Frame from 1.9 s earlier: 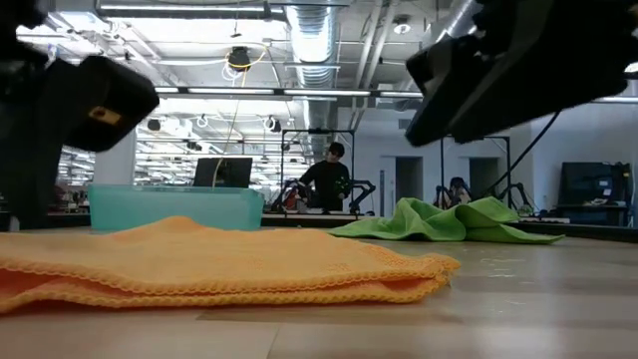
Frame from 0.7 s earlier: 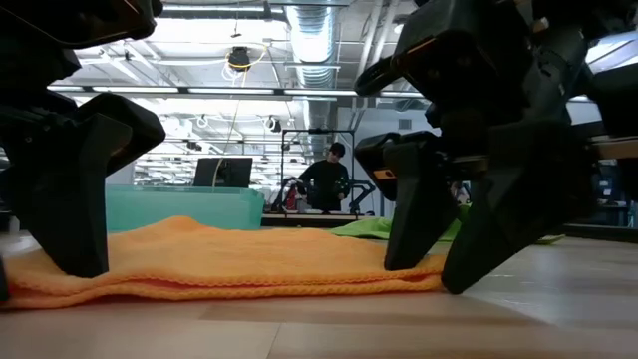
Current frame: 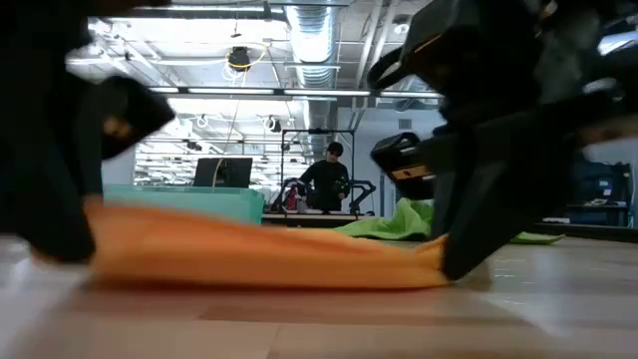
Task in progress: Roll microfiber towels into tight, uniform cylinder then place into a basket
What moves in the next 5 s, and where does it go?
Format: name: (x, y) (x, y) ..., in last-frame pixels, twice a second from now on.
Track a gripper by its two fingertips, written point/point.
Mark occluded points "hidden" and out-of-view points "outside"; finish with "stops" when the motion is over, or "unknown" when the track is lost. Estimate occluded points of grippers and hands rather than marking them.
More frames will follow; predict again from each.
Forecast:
orange microfiber towel: (227, 251) (218, 215) (209, 179) (219, 186) (232, 203) (211, 174) (188, 140) (211, 193) (236, 209) (236, 202) (242, 217)
robot's left gripper: (80, 255)/(76, 256) (64, 42)/(61, 41) (66, 82)/(65, 82) (138, 117)/(138, 117) (158, 167)/(158, 167) (74, 150)/(74, 150) outside (104, 130)/(104, 131) (141, 166)/(141, 166) (132, 137)/(132, 137) (167, 165)/(167, 166)
robot's right gripper: (457, 258)/(447, 257) (488, 170)/(482, 169) (383, 82)/(383, 82) (321, 151)/(320, 151) (322, 174)/(322, 174) (351, 129)/(350, 129) outside (359, 124)/(359, 124) (366, 159)/(366, 158) (394, 105)/(393, 106) (389, 175)/(389, 175)

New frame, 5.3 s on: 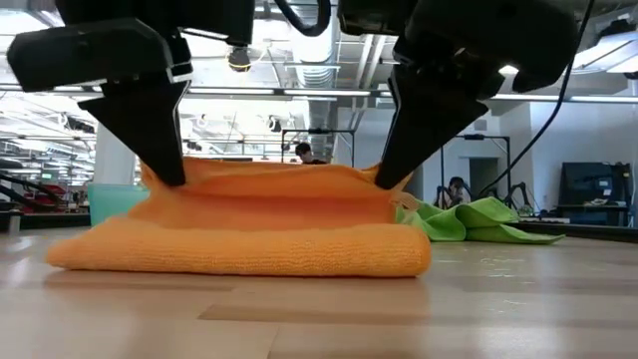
orange microfiber towel: (251, 224) (253, 230) (255, 235) (252, 240) (249, 244) (246, 244) (191, 238) (189, 238) (192, 239) (164, 247) (145, 251)
robot's left gripper: (170, 182)/(170, 184) (162, 182)/(155, 195) (155, 142)/(145, 150) (158, 155)/(146, 166) (190, 185)/(186, 199) (174, 242)/(161, 257) (131, 212)/(105, 229) (214, 155)/(211, 163) (210, 242)/(200, 261) (184, 238)/(148, 263) (135, 115)/(105, 131)
robot's right gripper: (386, 178)/(386, 178) (377, 180)/(377, 180) (371, 187)/(372, 186) (379, 190)/(380, 184) (424, 127)/(417, 124) (442, 90)/(437, 94) (425, 97)/(423, 100) stops

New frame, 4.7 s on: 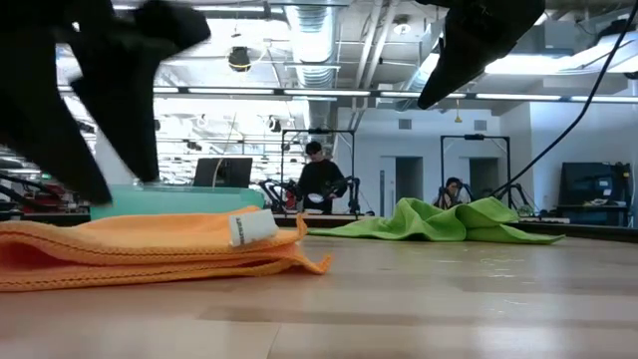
orange microfiber towel: (145, 251) (145, 251) (145, 251) (145, 251) (227, 245) (231, 245) stops
robot's left gripper: (153, 178)/(113, 198) (136, 116)/(107, 131) (190, 162)/(175, 170) (195, 213)/(185, 224) (241, 229)/(241, 234) (281, 196)/(280, 200) (285, 221)/(287, 223) (282, 197)/(283, 198) (223, 69)/(208, 58) (207, 97)/(190, 94) (180, 102)/(139, 92)
robot's right gripper: (422, 97)/(421, 100) (417, 92)/(417, 96) (417, 92)/(417, 96) (414, 91)/(415, 95) (412, 92)/(412, 96) (411, 92)/(411, 96) (411, 92)/(412, 97) (411, 92)/(412, 97) (428, 97)/(423, 100) (431, 57)/(413, 67) (432, 21)/(409, 39)

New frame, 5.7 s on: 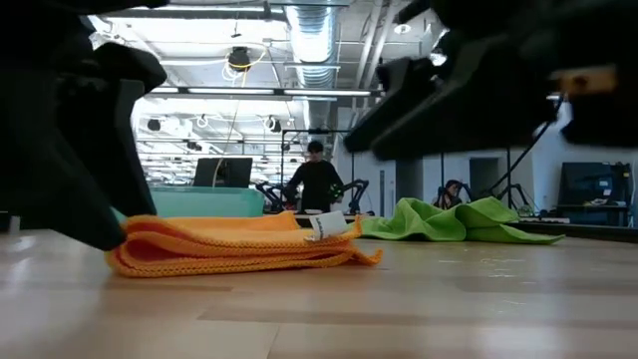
orange microfiber towel: (236, 245) (236, 245) (243, 245) (265, 244) (260, 237) (276, 251) (290, 255) (285, 245) (284, 243) (297, 246) (329, 253)
robot's left gripper: (151, 222)/(122, 246) (145, 238)/(113, 264) (158, 251)/(138, 276) (172, 262)/(172, 263) (109, 264)/(104, 266) outside (24, 234)/(16, 236) (121, 214)/(115, 216) (148, 221)/(100, 234) (195, 233)/(150, 259) (202, 249)/(199, 250)
robot's right gripper: (371, 145)/(341, 139) (342, 232)/(319, 210) (351, 251)/(332, 232) (365, 257)/(361, 254) (393, 250)/(390, 249) (567, 193)/(562, 197) (435, 275)/(434, 276) (394, 248)/(392, 250) (390, 246)/(389, 248) (387, 245)/(387, 246) (458, 260)/(456, 262)

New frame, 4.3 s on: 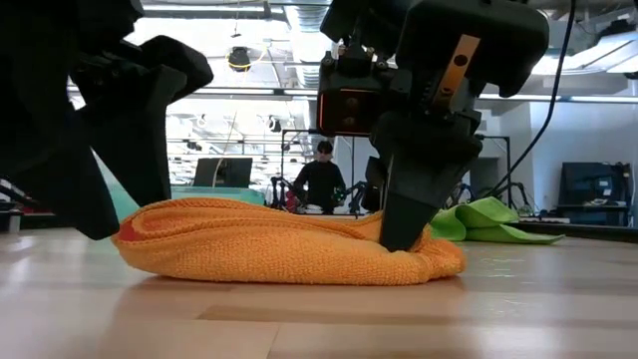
orange microfiber towel: (284, 243) (316, 250) (354, 256) (395, 261) (437, 265) (452, 266) (451, 265) (453, 265) (461, 261) (469, 256) (477, 252)
robot's left gripper: (168, 215)/(119, 235) (200, 238)/(173, 255) (192, 259)/(191, 258) (259, 236)/(256, 237) (298, 235)/(296, 238) (254, 218)/(246, 220) (269, 159)/(248, 156) (318, 250)/(306, 253) (343, 241)/(337, 244) stops
robot's right gripper: (389, 245)/(388, 247) (409, 250)/(408, 252) (571, 268)/(567, 270) (605, 294)/(597, 296) outside/(636, 313) outside/(636, 315) (627, 308)/(620, 310) (634, 313)/(628, 314) outside outside/(626, 316) (633, 235)/(595, 245)

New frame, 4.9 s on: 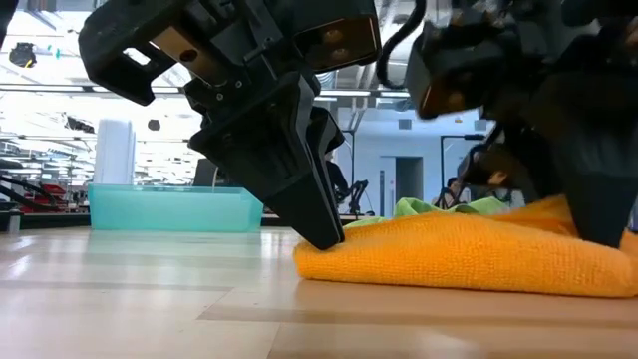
orange microfiber towel: (477, 252) (480, 252) (486, 249) (488, 249) (490, 249) (492, 252) (494, 255) (495, 253) (494, 249) (499, 252) (501, 253)
robot's left gripper: (341, 246)/(336, 247) (354, 242)/(352, 242) (366, 235)/(368, 234) (370, 231)/(373, 231) (370, 231)/(374, 231) (370, 231)/(373, 231) (372, 226)/(376, 226) (376, 198)/(377, 202) (398, 166)/(394, 173) (401, 243)/(390, 269) (381, 260)/(381, 268)
robot's right gripper: (624, 239)/(588, 250) outside outside/(619, 171) outside/(601, 108) outside/(566, 166) outside/(553, 209) outside/(565, 265) outside/(588, 288) outside/(583, 289) outside/(586, 290) outside/(606, 294)

